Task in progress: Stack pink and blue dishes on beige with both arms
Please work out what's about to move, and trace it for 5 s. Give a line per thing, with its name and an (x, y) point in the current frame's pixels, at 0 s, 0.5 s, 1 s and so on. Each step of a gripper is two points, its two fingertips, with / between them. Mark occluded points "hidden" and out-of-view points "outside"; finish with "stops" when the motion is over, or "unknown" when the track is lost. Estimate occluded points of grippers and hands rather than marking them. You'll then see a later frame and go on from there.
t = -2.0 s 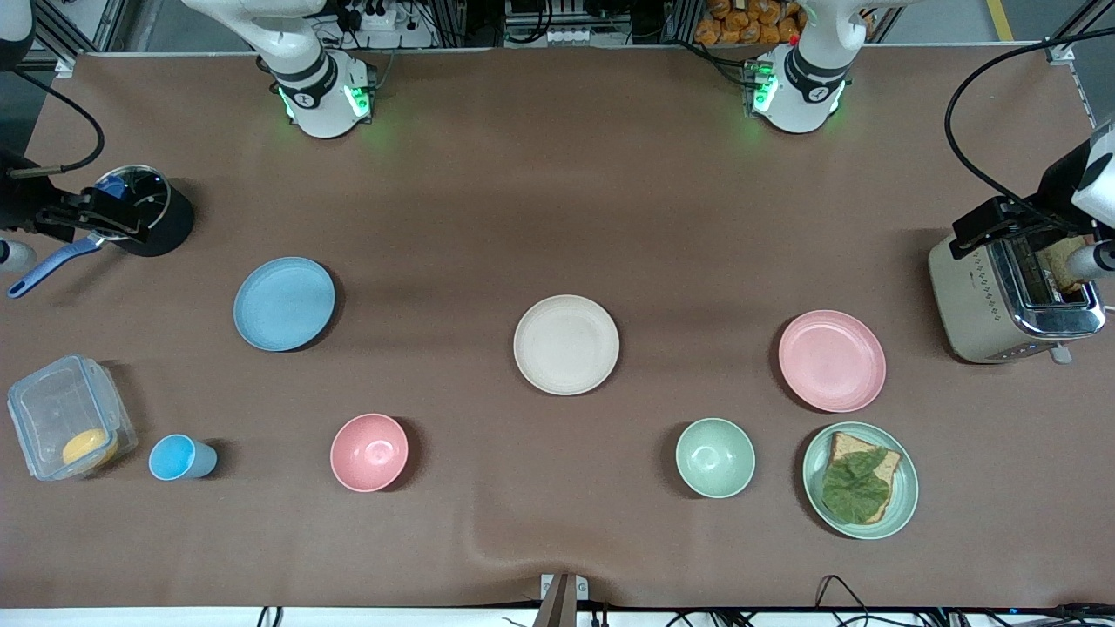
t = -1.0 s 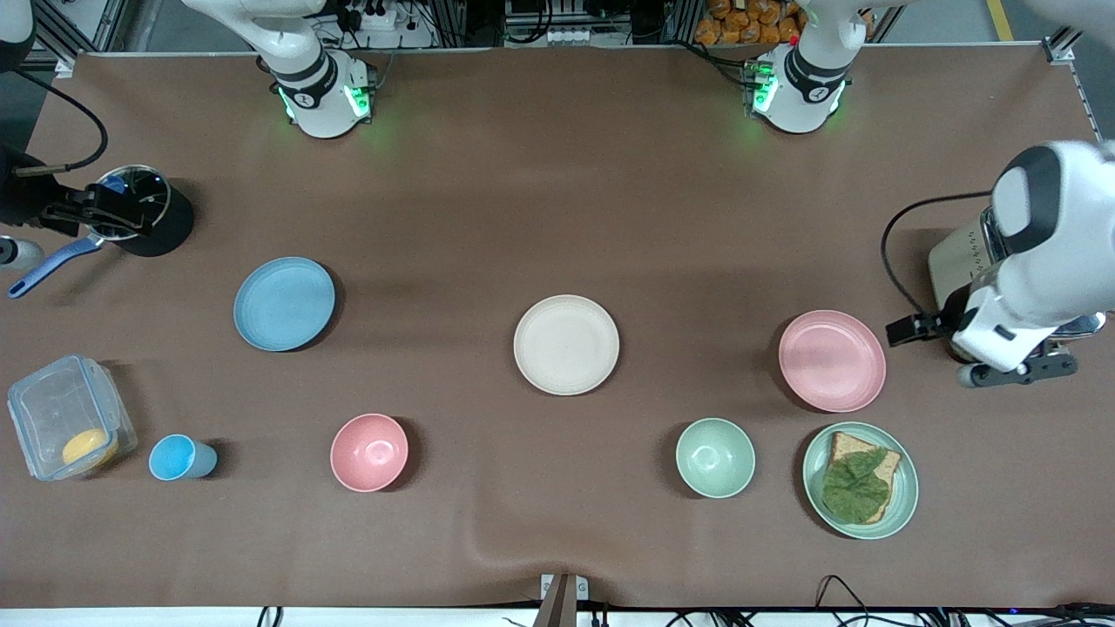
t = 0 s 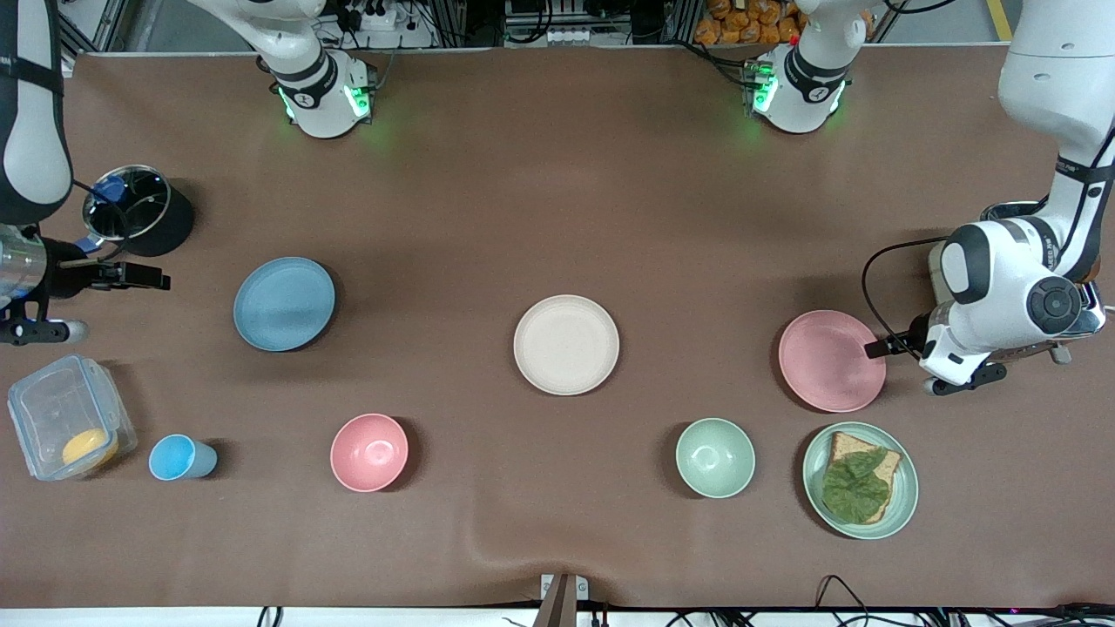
pink plate: (831, 361) (831, 361) (834, 361) (810, 361) (743, 350) (661, 334) (600, 331) (582, 337) (571, 340) stops
blue plate: (284, 303) (284, 303) (284, 303) (284, 303) (285, 303) (286, 304) (289, 306) (293, 309) (320, 314) (356, 319) (399, 323)
robot's left gripper: (869, 352)/(911, 340) (865, 351)/(897, 342) (871, 350)/(886, 346) (866, 354)/(869, 353) (800, 338)/(803, 337) (694, 323)/(696, 323) (647, 326)/(649, 326) (626, 332)/(628, 333) (618, 336)/(620, 336) (607, 337)/(616, 337) (595, 352)/(636, 352)
robot's right gripper: (112, 284)/(167, 283) (157, 302)/(204, 300) (185, 313)/(226, 308) (206, 313)/(244, 309) (231, 312)/(261, 308) (248, 307)/(250, 307) (235, 306)/(236, 306) (224, 307)/(225, 307) (265, 308)/(267, 308) (309, 309)/(310, 309) (332, 305)/(333, 305)

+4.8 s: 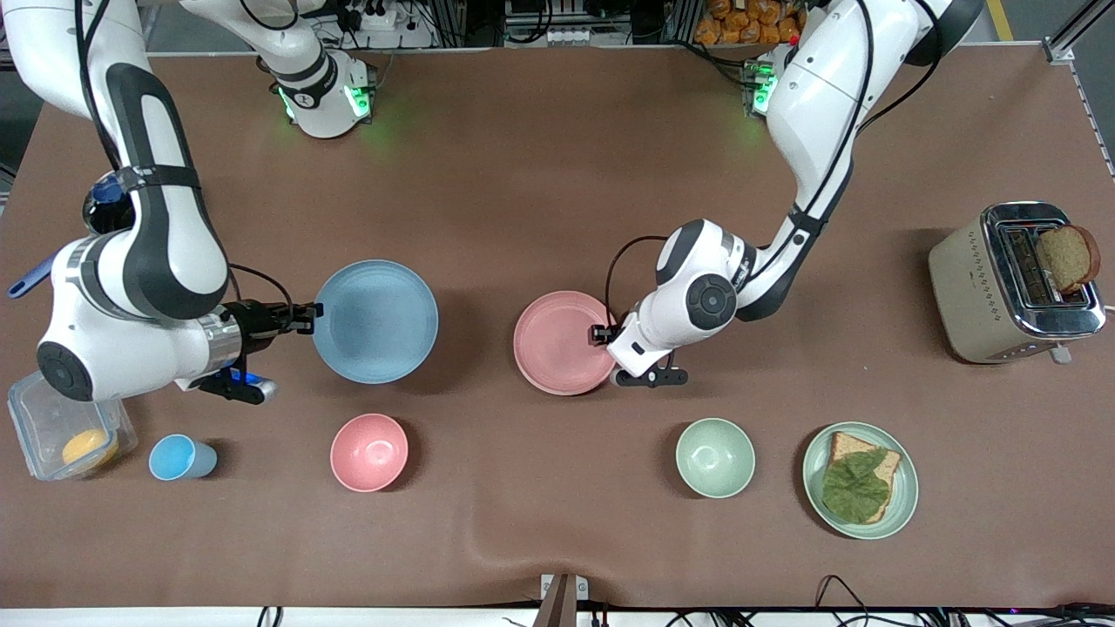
blue plate: (375, 320) (435, 326) (496, 332) (545, 335) (568, 332) stops
robot's left gripper: (595, 341)/(623, 341) (652, 364)/(703, 363) (800, 364)/(859, 358) (866, 338)/(931, 331) (898, 298)/(967, 290) (903, 286)/(973, 279) (911, 286)/(982, 280) (915, 280)/(986, 272) (910, 270)/(981, 263) (915, 270)/(986, 262) (920, 267)/(992, 259)
robot's right gripper: (320, 307)/(321, 308) (358, 309)/(359, 309) (445, 312)/(446, 313) (495, 315)/(496, 315) (521, 311)/(522, 311) (517, 311)/(526, 313) (497, 321)/(536, 332) (436, 344)/(478, 361) (312, 335)/(358, 350) (189, 336)/(240, 347) (106, 272)/(167, 284)

